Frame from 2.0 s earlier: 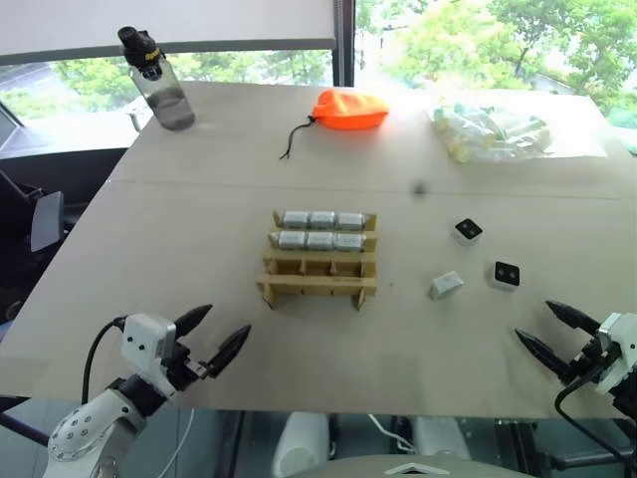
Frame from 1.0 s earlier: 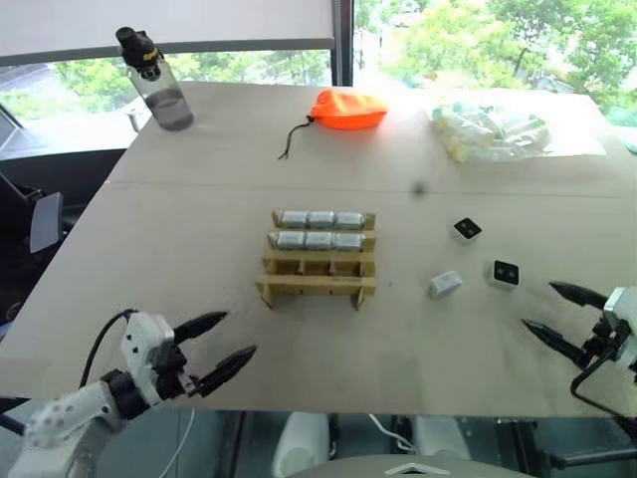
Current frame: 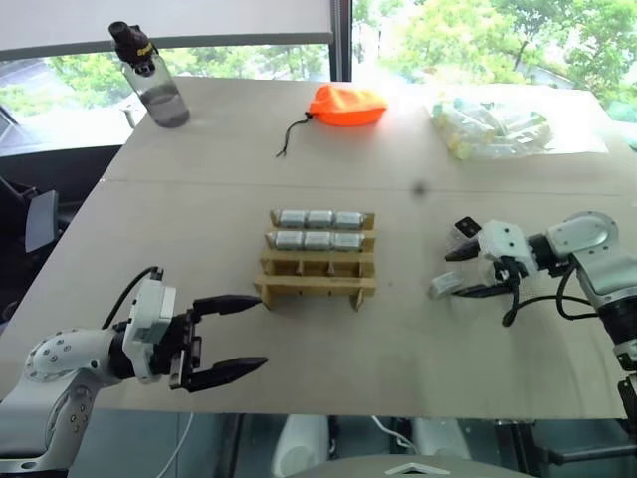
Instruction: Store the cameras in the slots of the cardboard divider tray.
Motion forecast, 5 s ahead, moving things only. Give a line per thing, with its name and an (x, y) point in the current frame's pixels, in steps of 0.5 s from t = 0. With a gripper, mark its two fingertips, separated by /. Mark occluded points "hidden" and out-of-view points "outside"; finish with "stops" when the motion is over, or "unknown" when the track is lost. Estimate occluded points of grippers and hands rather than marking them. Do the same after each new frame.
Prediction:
small silver camera: (446, 285) (389, 287) (391, 286) (390, 286) (387, 285) (384, 285) (394, 281) (389, 251) (325, 234) (312, 231) (310, 230)
left gripper: (263, 300)/(268, 360) (257, 302)/(263, 360) (254, 298)/(263, 355) (253, 295)/(263, 351) (252, 292)/(262, 346) (251, 288)/(262, 341) (249, 277)/(264, 323) (261, 250)/(284, 281) (290, 238)/(309, 264) (268, 245)/(286, 275) (240, 260)/(261, 296)
right gripper: (444, 258)/(451, 294) (429, 264)/(432, 271) (424, 259)/(431, 292) (411, 266)/(416, 311) (403, 269)/(401, 308) (394, 271)/(386, 304) (405, 269)/(400, 298) (403, 237)/(400, 266) (350, 224)/(351, 249) (332, 218)/(329, 243) (318, 221)/(313, 245)

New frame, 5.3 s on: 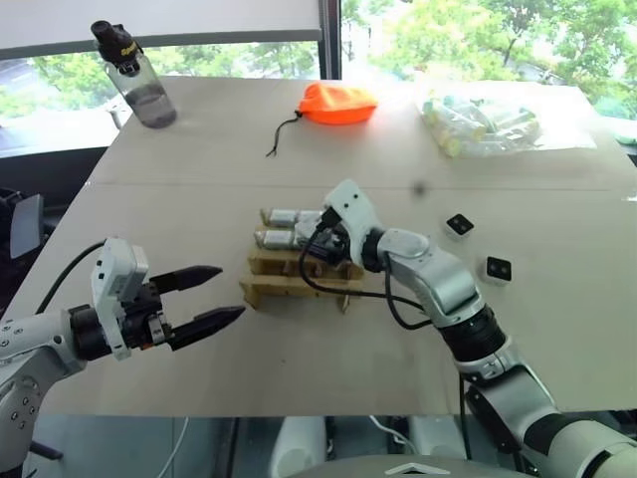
small silver camera: (310, 230) (327, 225) (313, 233) (298, 239) (300, 238) (293, 251) (292, 249) (284, 251) (275, 253) (266, 256) (287, 250)
left gripper: (223, 270)/(246, 308) (238, 251)/(259, 286) (269, 232)/(282, 262) (283, 232)/(290, 252) (287, 236)/(292, 248) (295, 221)/(302, 249) (291, 234)/(297, 263) (283, 238)/(288, 265) (273, 241)/(277, 264) (264, 244)/(266, 263) (283, 237)/(286, 257)
right gripper: (310, 223)/(304, 246) (324, 211)/(323, 239) (302, 217)/(315, 245) (283, 223)/(302, 248) (286, 221)/(305, 247) (276, 232)/(297, 258) (277, 232)/(297, 258) (316, 245)/(326, 278) (365, 261)/(362, 303) (413, 277)/(397, 329) (423, 284)/(405, 333)

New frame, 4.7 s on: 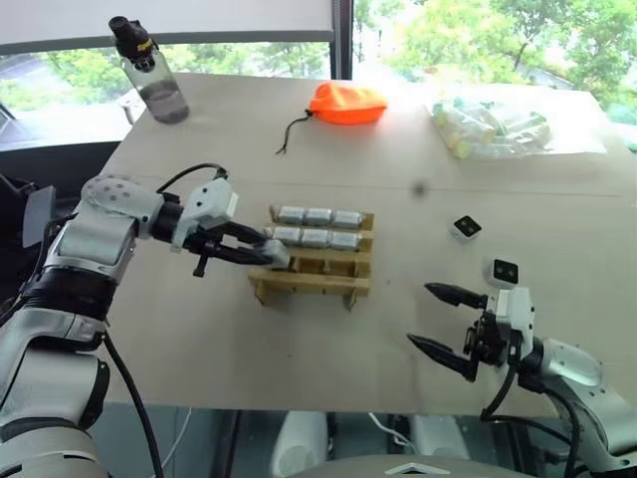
small silver camera: (276, 254) (295, 248) (279, 257) (279, 260) (279, 261) (278, 261) (276, 261) (275, 262) stops
small silver camera with black face: (504, 274) (504, 274) (504, 274) (504, 274) (504, 274) (504, 274) (503, 273) (502, 272) (479, 262) (377, 228) (346, 235)
left gripper: (272, 242)/(274, 261) (291, 234)/(294, 254) (275, 242)/(277, 263) (278, 247)/(283, 268) (281, 251)/(285, 270) (296, 233)/(285, 277) (293, 235)/(293, 286) (293, 251)/(302, 307) (305, 212)/(315, 272) (320, 203)/(322, 248) (331, 213)/(331, 254)
right gripper: (424, 285)/(406, 335) (423, 283)/(404, 332) (422, 281)/(402, 331) (421, 284)/(402, 335) (423, 283)/(404, 339) (454, 260)/(423, 306) (493, 253)/(460, 276) (511, 265)/(485, 268) (490, 254)/(466, 262) (371, 209)/(376, 242) (336, 218)/(350, 245)

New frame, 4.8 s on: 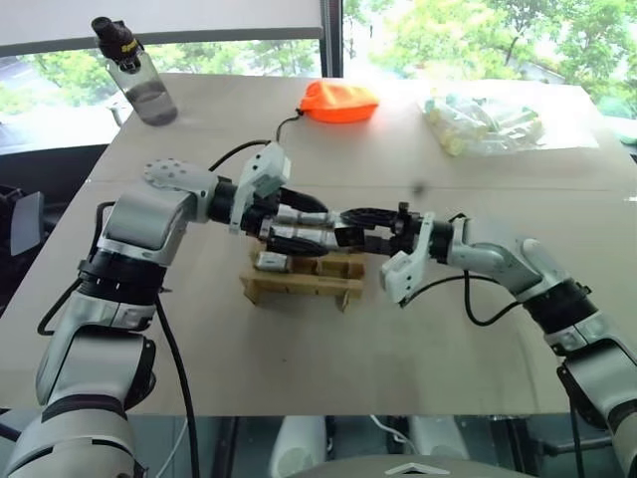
small silver camera with black face: (349, 233) (340, 238) (333, 244) (324, 246) (320, 247) (318, 246) (317, 245) (317, 245) (317, 244) (304, 261) (309, 258)
left gripper: (327, 210)/(329, 252) (336, 217)/(334, 256) (343, 223)/(338, 244) (341, 218)/(337, 239) (338, 218)/(334, 241) (331, 222)/(327, 249) (324, 226)/(320, 258) (324, 230)/(320, 262) (318, 226)/(324, 246) (300, 244)/(312, 268) (307, 242)/(319, 266)
right gripper: (340, 215)/(353, 243) (329, 222)/(345, 248) (327, 226)/(342, 251) (327, 220)/(337, 253) (327, 217)/(334, 253) (327, 215)/(334, 252) (327, 212)/(334, 251) (327, 212)/(334, 253) (366, 207)/(359, 259) (416, 285)/(400, 339) (425, 285)/(411, 341)

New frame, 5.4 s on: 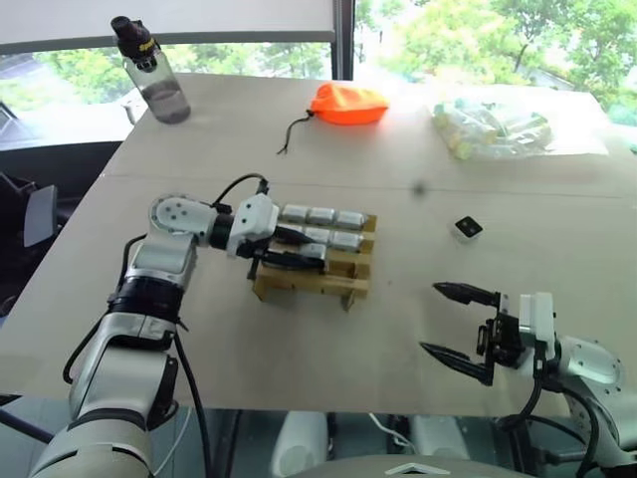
small silver camera with black face: (313, 256) (309, 258) (305, 261) stops
small silver camera with black face: (467, 230) (465, 229) (462, 228) (459, 227) (462, 230) (461, 230) (405, 218) (367, 221) (357, 225) (355, 227) (349, 239)
left gripper: (314, 241)/(324, 264) (314, 235)/(323, 265) (312, 228)/(319, 270) (310, 222)/(316, 274) (305, 222)/(314, 274) (297, 212)/(313, 262) (336, 197)/(346, 241) (357, 193)/(358, 235) (362, 204)/(361, 226) (360, 208)/(360, 227) (354, 220)/(355, 244)
right gripper: (433, 285)/(419, 344) (447, 269)/(428, 317) (467, 250)/(440, 287) (488, 231)/(453, 257) (486, 228)/(454, 246) (476, 226)/(449, 238) (408, 205)/(405, 229) (367, 207)/(375, 231) (356, 210)/(367, 234) (388, 196)/(377, 235) (424, 221)/(400, 269)

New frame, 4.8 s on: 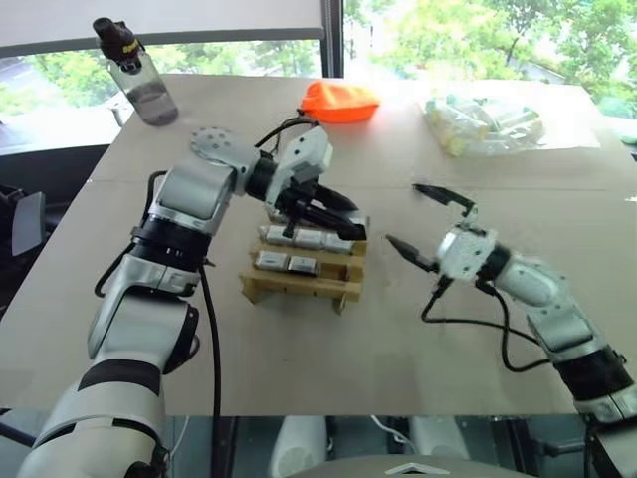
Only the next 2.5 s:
small silver camera with black face: (353, 228) (341, 255) (336, 262) (336, 264) stops
left gripper: (358, 209)/(358, 230) (347, 237)/(350, 264) (342, 246)/(346, 271) (343, 248)/(347, 272) (344, 251)/(348, 274) (343, 222)/(337, 268)
right gripper: (412, 185)/(385, 235) (442, 276)/(421, 320) (446, 289)/(434, 343) (444, 287)/(433, 344) (446, 285)/(434, 341) (446, 283)/(433, 337)

